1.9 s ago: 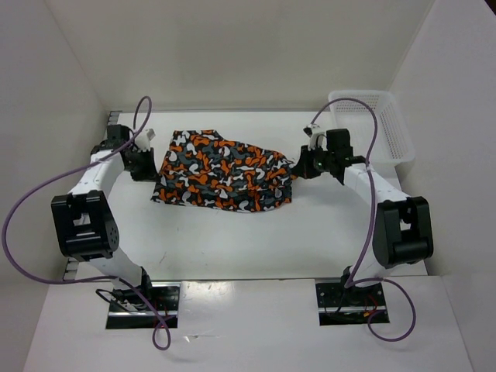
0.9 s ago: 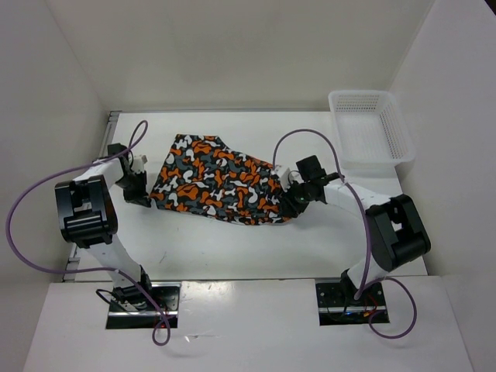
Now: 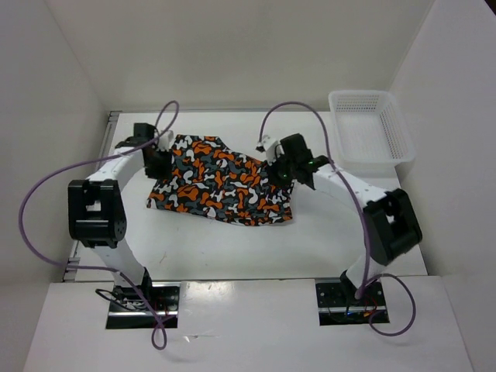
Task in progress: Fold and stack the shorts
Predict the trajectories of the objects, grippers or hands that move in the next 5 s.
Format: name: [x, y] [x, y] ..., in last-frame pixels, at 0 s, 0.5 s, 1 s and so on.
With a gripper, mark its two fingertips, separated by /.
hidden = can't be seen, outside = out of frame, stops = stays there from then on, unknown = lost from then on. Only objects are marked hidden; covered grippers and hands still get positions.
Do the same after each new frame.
orange camouflage shorts: [217, 184] [216, 181] [216, 179] [216, 177] [226, 177] [244, 179] [265, 178] [284, 163] [272, 169] [265, 169] [258, 168]
robot's left gripper: [164, 179]/[171, 179] [165, 190]/[172, 190] [165, 192]/[172, 193] [161, 196]/[168, 197] [155, 197]/[162, 197] [151, 186]/[160, 187] [194, 178]/[203, 180] [227, 174]/[232, 176] [233, 169]/[237, 171] [229, 168]/[233, 169] [215, 165]/[222, 167]
robot's right gripper: [270, 182]/[271, 181] [281, 195]/[281, 195] [275, 164]/[288, 159] [279, 187]/[297, 187] [280, 187]/[281, 187] [291, 180]/[291, 180] [326, 160]/[326, 160] [334, 132]/[334, 132] [284, 143]/[284, 143] [251, 154]/[251, 154] [235, 168]/[242, 159]

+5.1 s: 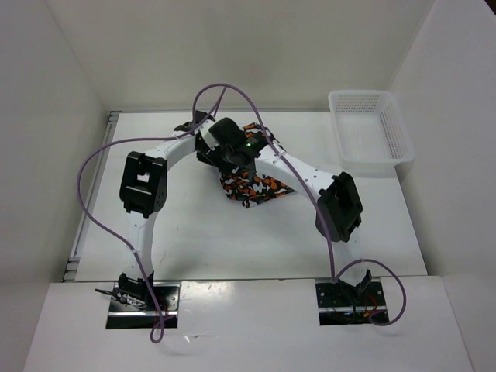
orange camouflage shorts: [257, 168] [257, 168] [256, 168] [254, 168] [250, 173] [247, 176] [244, 180] [243, 180] stops
robot's left gripper: [214, 165]/[221, 167] [200, 151]/[209, 154] [245, 170]/[254, 176] [237, 194]/[239, 195] [217, 196]/[219, 197] [213, 179]/[220, 183] [208, 191]/[216, 195] [209, 199]/[209, 199] [202, 203]/[207, 205] [193, 168]/[213, 176] [114, 153]/[142, 152]
robot's right gripper: [224, 167]/[233, 155] [244, 179]/[246, 177] [288, 166]/[291, 164] [286, 190]/[290, 187] [275, 196]/[279, 192] [267, 151]/[280, 146] [268, 160]/[282, 154] [276, 159]/[276, 159] [269, 156]/[280, 151] [274, 120]/[294, 107] [330, 145]/[358, 131]

